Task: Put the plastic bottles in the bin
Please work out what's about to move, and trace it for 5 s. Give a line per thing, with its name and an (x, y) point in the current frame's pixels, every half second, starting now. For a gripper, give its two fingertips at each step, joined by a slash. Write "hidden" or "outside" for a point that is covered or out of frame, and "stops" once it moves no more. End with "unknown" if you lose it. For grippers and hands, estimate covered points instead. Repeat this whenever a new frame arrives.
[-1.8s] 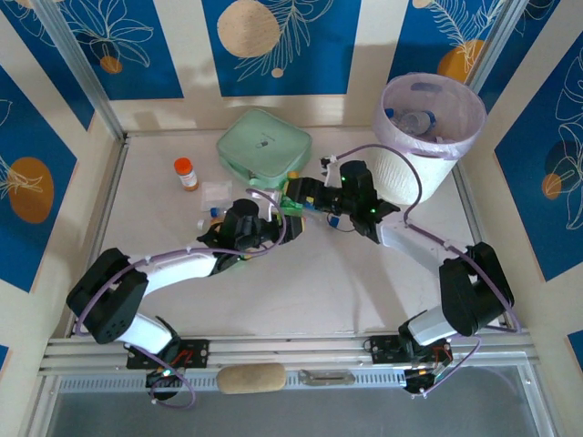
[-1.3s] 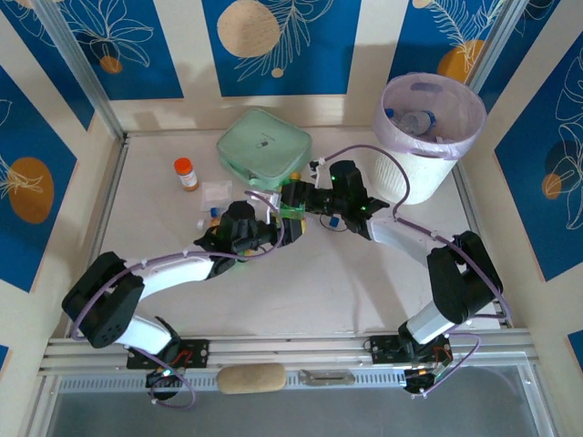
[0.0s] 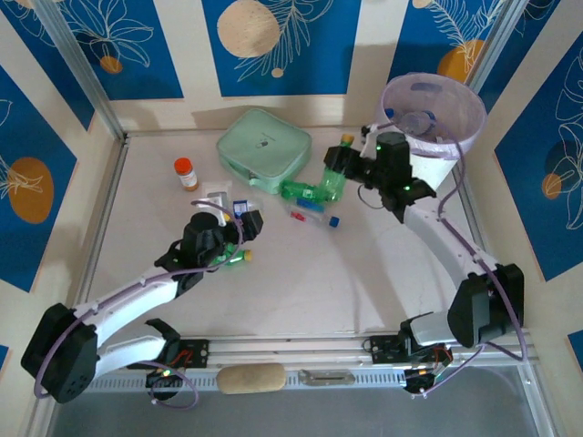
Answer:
green bottle with yellow cap: (336, 171) (390, 96) (408, 103) (426, 109) hidden hidden hidden hidden hidden hidden hidden
robot's left gripper: (229, 209)/(257, 206) (230, 221)/(258, 216) (237, 223)/(263, 218) (237, 222)/(263, 217) (235, 222)/(261, 217) (215, 213)/(243, 207) (205, 210)/(232, 202) (203, 211)/(230, 202) (203, 213)/(230, 204) stops
robot's right gripper: (337, 148)/(352, 155) (397, 73)/(414, 82) (425, 68)/(443, 80) (435, 86)/(452, 98) (437, 81)/(459, 99) (372, 112)/(400, 118) (309, 182)/(337, 176) (298, 202)/(322, 186) (306, 212)/(325, 191) (302, 219)/(318, 200) (302, 219)/(312, 207)

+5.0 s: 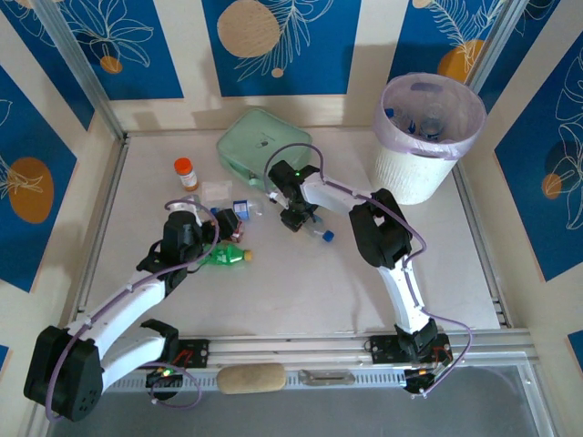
clear bottle with red and blue label: (309, 222) (306, 219) (298, 177) (345, 107) (390, 90) (421, 86) (412, 110) (412, 119) (420, 123) (427, 126) (427, 126)
robot's left gripper: (204, 217)/(230, 207) (204, 217)/(230, 207) (208, 217)/(233, 208) (225, 219)/(249, 212) (229, 217)/(252, 211) (229, 216)/(252, 210) (228, 215)/(251, 209) (224, 213)/(248, 207) (219, 213)/(244, 206) (203, 220)/(232, 213) (197, 226)/(227, 220)
robot's right gripper: (302, 219)/(312, 207) (300, 217)/(308, 207) (286, 170)/(297, 163) (338, 97)/(352, 95) (434, 50)/(448, 56) (431, 71)/(442, 78) (419, 84)/(439, 97) (415, 74)/(445, 87) (398, 77)/(431, 88) (328, 145)/(359, 151) (311, 163)/(342, 167)

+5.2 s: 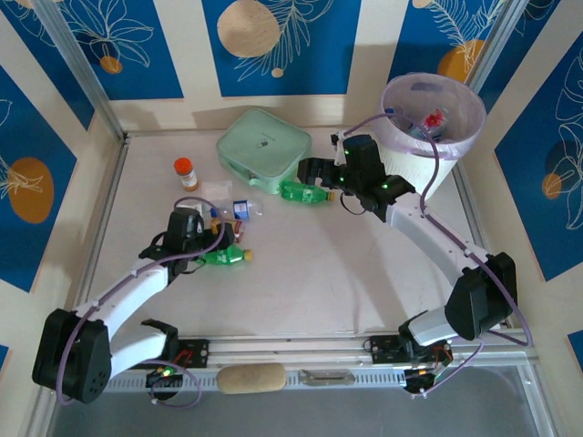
green bottle with yellow cap: (224, 256) (226, 251) (233, 256) (244, 249) (259, 227) (274, 204) (280, 200) (279, 202) (281, 204) (312, 192) (371, 139)
robot's left gripper: (198, 229)/(228, 224) (200, 238)/(230, 234) (216, 251)/(245, 250) (235, 259)/(255, 262) (245, 252)/(260, 255) (271, 209)/(283, 211) (280, 202)/(290, 205) (280, 204)/(290, 207) (280, 206)/(291, 210) (264, 209)/(282, 213) (244, 216)/(266, 213)
robot's right gripper: (311, 161)/(342, 165) (311, 161)/(342, 166) (311, 161)/(342, 167) (311, 161)/(342, 168) (310, 162)/(340, 169) (297, 163)/(319, 169) (279, 178)/(296, 183) (277, 184)/(292, 188) (272, 192)/(285, 195) (300, 185)/(316, 188) (369, 128)/(388, 135)

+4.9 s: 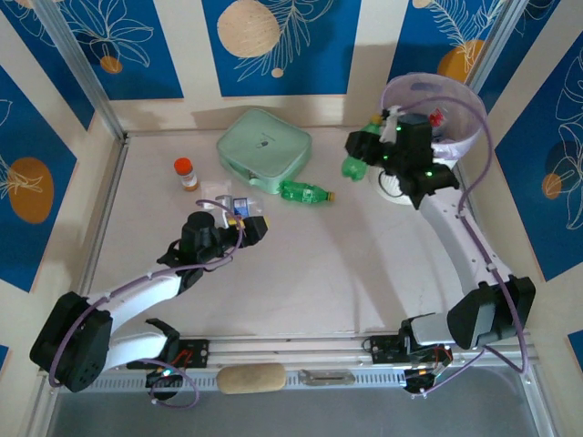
green bottle with yellow cap: (363, 150) (407, 96) (410, 96) (407, 110) stops
bottle with red and gold label: hidden hidden hidden hidden hidden hidden (222, 226) (227, 229) (235, 234) (242, 233) (245, 231)
robot's left gripper: (244, 216)/(266, 213) (249, 219)/(270, 216) (249, 218)/(270, 215) (247, 218)/(268, 216) (239, 216)/(262, 213) (212, 192)/(238, 187) (201, 201)/(226, 192) (210, 211)/(233, 202) (217, 234)/(242, 228) (231, 236)/(257, 237) (234, 237)/(251, 240)
robot's right gripper: (361, 135)/(380, 141) (417, 73)/(436, 83) (418, 75)/(435, 86) (414, 82)/(435, 100) (426, 74)/(452, 93) (349, 143)/(380, 150) (315, 189)/(343, 199) (292, 196)/(319, 206) (287, 196)/(313, 206) stops

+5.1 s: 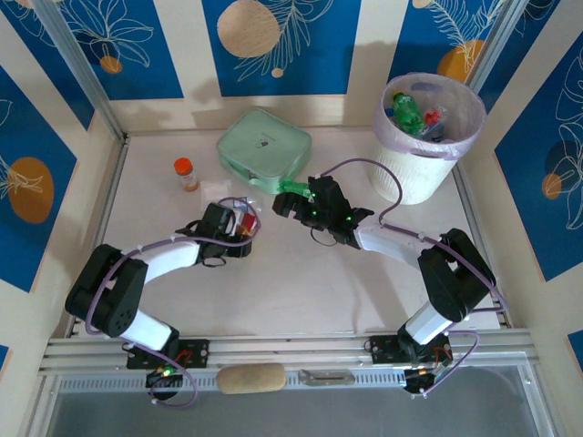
bottle with red and gold label: (245, 231) (257, 218) (268, 216) (280, 216) (298, 209) (368, 155) (418, 117) (446, 104) (452, 115) (446, 134) (444, 137)
robot's left gripper: (236, 237)/(251, 239) (253, 225)/(265, 226) (272, 220)/(282, 221) (275, 221)/(288, 224) (254, 219)/(277, 220) (240, 222)/(267, 219) (247, 222)/(272, 219) (246, 221)/(272, 218) (246, 222)/(272, 219) (245, 222)/(271, 220) (240, 219)/(267, 217)
robot's right gripper: (286, 196)/(311, 208) (279, 196)/(303, 208) (273, 196)/(292, 207) (276, 197)/(287, 204) (297, 192)/(310, 200) (363, 139)/(380, 146) (443, 83)/(466, 91) (464, 72)/(488, 79) (464, 95)/(486, 98) (455, 90)/(489, 95) (413, 84)/(454, 87)

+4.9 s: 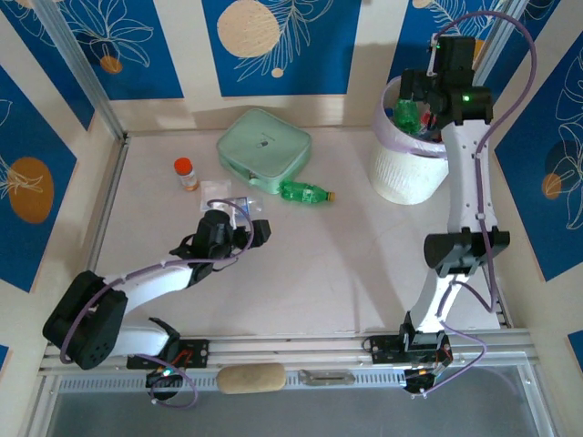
green bottle with yellow cap: (305, 192) (305, 192) (305, 192) (305, 192) (305, 192) (305, 195) (302, 199) (298, 206) (299, 182) (350, 127) (414, 77)
robot's left gripper: (242, 220)/(269, 218) (223, 204)/(250, 200) (204, 201)/(230, 192) (201, 209)/(226, 199) (200, 208)/(225, 199) (201, 209)/(226, 199) (201, 212)/(225, 203) (201, 212)/(225, 203) (204, 212)/(228, 202) (206, 210)/(229, 201) (212, 209)/(236, 202)
robot's right gripper: (426, 79)/(465, 83) (345, 135)/(380, 132) (303, 181)/(332, 169) (295, 193)/(317, 173) (297, 195)/(316, 172) (298, 202)/(314, 181) (299, 199)/(311, 185) (297, 201)/(306, 189) (288, 178)/(301, 168) (347, 104)/(366, 101) (443, 59)/(466, 59)

